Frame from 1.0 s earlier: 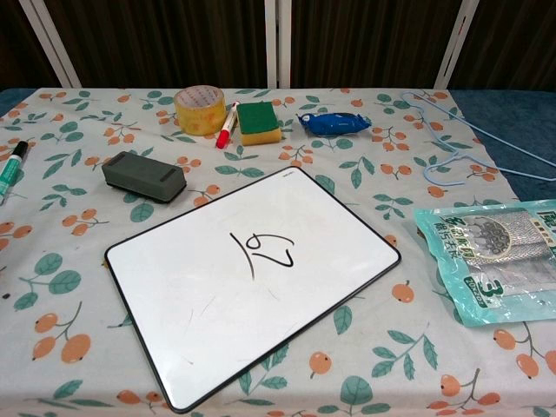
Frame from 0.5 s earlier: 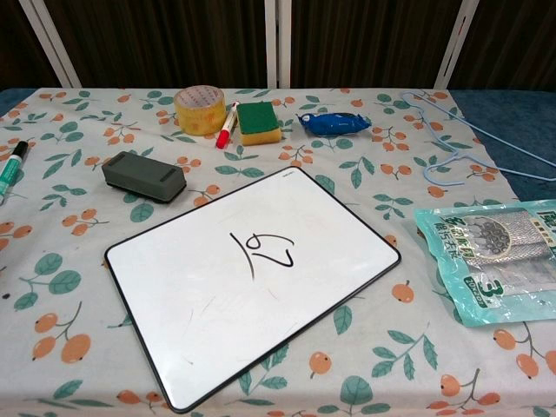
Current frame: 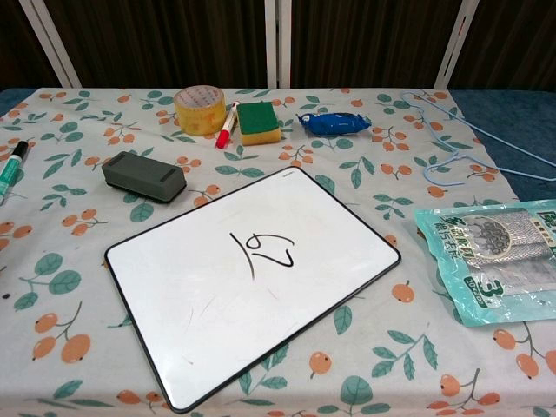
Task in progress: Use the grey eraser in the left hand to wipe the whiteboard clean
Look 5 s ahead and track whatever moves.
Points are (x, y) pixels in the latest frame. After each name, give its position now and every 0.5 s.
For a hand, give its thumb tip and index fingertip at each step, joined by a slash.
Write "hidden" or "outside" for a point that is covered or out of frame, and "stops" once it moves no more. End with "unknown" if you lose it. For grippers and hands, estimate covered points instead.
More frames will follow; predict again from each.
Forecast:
grey eraser: (144, 176) (144, 176) (144, 176) (144, 176) (144, 176) (144, 176) (143, 177) (151, 170) (185, 179) (222, 237) (230, 271)
left robot hand: outside outside outside (97, 197)/(156, 133) (134, 191)/(175, 159) (135, 194)/(169, 165) (132, 189)/(161, 163) (143, 181)/(167, 156) (176, 193)/(203, 163) (207, 256)/(247, 220) (218, 289)/(255, 253)

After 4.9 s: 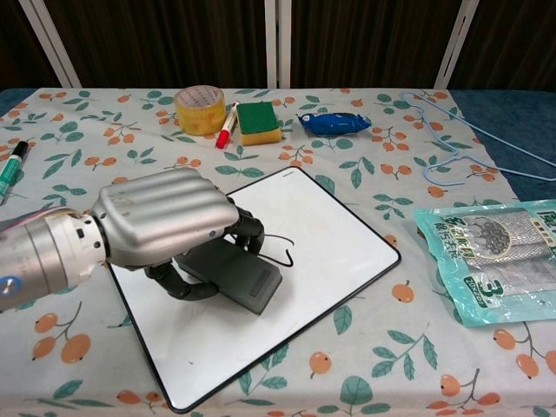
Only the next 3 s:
grey eraser: (228, 272) (238, 268) (251, 262) (261, 236) (251, 203) (187, 150) (127, 153)
left robot hand: (215, 289)/(253, 254) (227, 285)/(261, 250) (241, 280)/(272, 244) (253, 255)/(280, 219) (246, 219)/(267, 185) (186, 165)/(202, 131) (126, 167)/(140, 134)

